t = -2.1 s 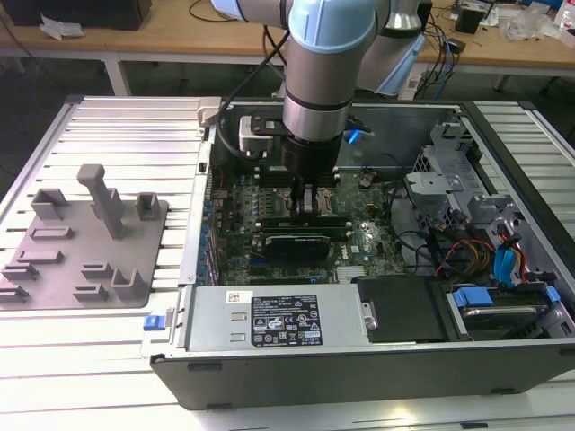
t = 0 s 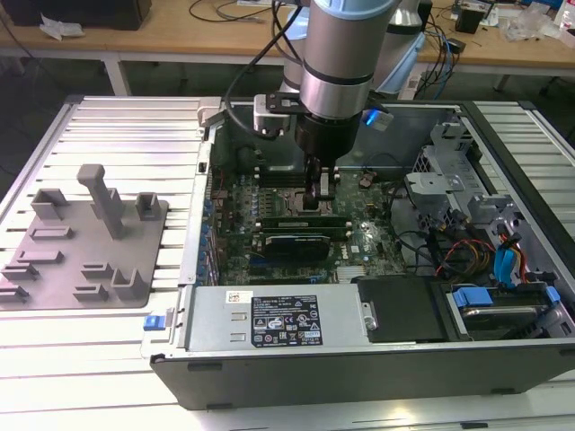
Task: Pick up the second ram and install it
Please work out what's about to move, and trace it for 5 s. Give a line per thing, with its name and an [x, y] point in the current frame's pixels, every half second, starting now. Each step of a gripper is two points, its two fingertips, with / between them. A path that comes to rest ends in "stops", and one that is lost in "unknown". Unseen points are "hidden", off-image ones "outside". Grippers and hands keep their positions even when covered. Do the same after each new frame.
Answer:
gripper: [308, 217]/[308, 217] [308, 217]/[308, 217] [308, 217]/[308, 217] [309, 217]/[309, 217] [313, 217]/[313, 217] [322, 216]/[322, 216] [333, 216]/[333, 216] [337, 216]/[337, 216] [338, 217]/[338, 217] stops

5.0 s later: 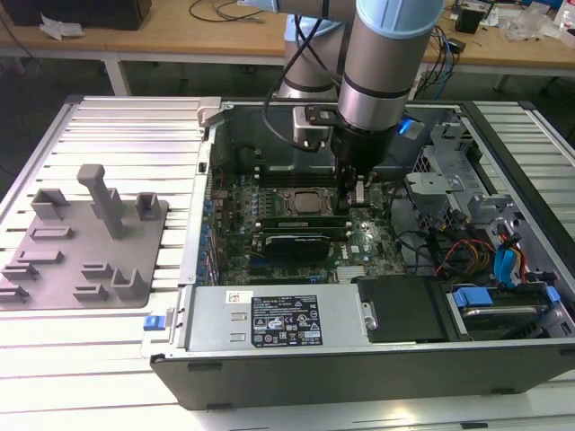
gripper: [338, 222]/[338, 222] [338, 223]/[338, 223] [340, 224]/[340, 224] [339, 226]/[339, 226] [339, 227]/[339, 227] [339, 228]/[339, 228] [340, 223]/[340, 223] [342, 214]/[342, 214] [341, 213]/[341, 213] [332, 214]/[332, 214] [322, 214]/[322, 214]

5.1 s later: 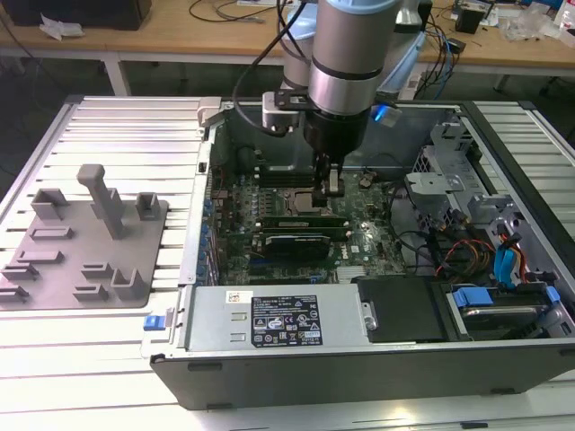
gripper: [318, 214]/[318, 214] [305, 214]/[305, 214] [293, 215]/[293, 215] [288, 218]/[288, 218] [287, 219]/[287, 219] [287, 220]/[287, 220] [287, 223]/[287, 223] [286, 226]/[286, 226] stops

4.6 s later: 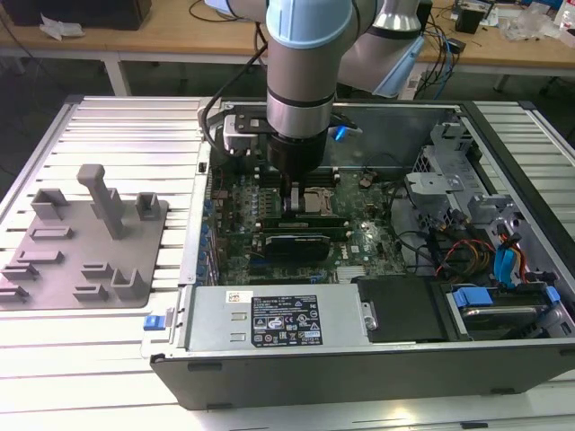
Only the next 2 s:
gripper: [286, 228]/[286, 228] [286, 229]/[286, 229] [286, 224]/[286, 224] [287, 213]/[287, 213] [289, 210]/[289, 210]

